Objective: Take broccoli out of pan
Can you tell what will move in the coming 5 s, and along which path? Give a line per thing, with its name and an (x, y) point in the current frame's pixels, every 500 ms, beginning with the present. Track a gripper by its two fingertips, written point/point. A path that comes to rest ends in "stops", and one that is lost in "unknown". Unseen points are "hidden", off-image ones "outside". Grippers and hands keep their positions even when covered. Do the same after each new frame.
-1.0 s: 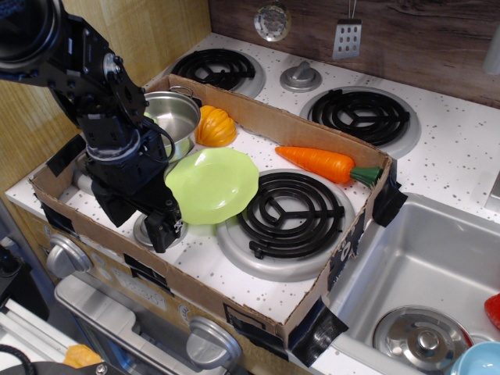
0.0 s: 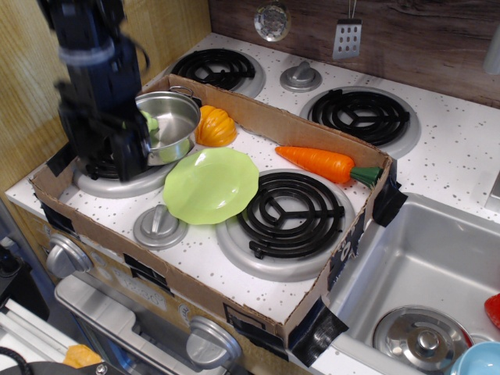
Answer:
green toy broccoli: (140, 127) (140, 127) (140, 127) (140, 127) (142, 129) (138, 118) (128, 99) (142, 95) (184, 173) (203, 220) (209, 258)
black robot gripper: (87, 159)/(127, 180) (88, 106)/(127, 130) (105, 105)/(144, 125) (122, 118)/(159, 134) (129, 130)/(165, 144) (125, 122)/(159, 135) (116, 106)/(147, 119) (126, 105)/(163, 118) (163, 183)/(206, 193) (182, 232)/(227, 237) (176, 252)/(232, 260)

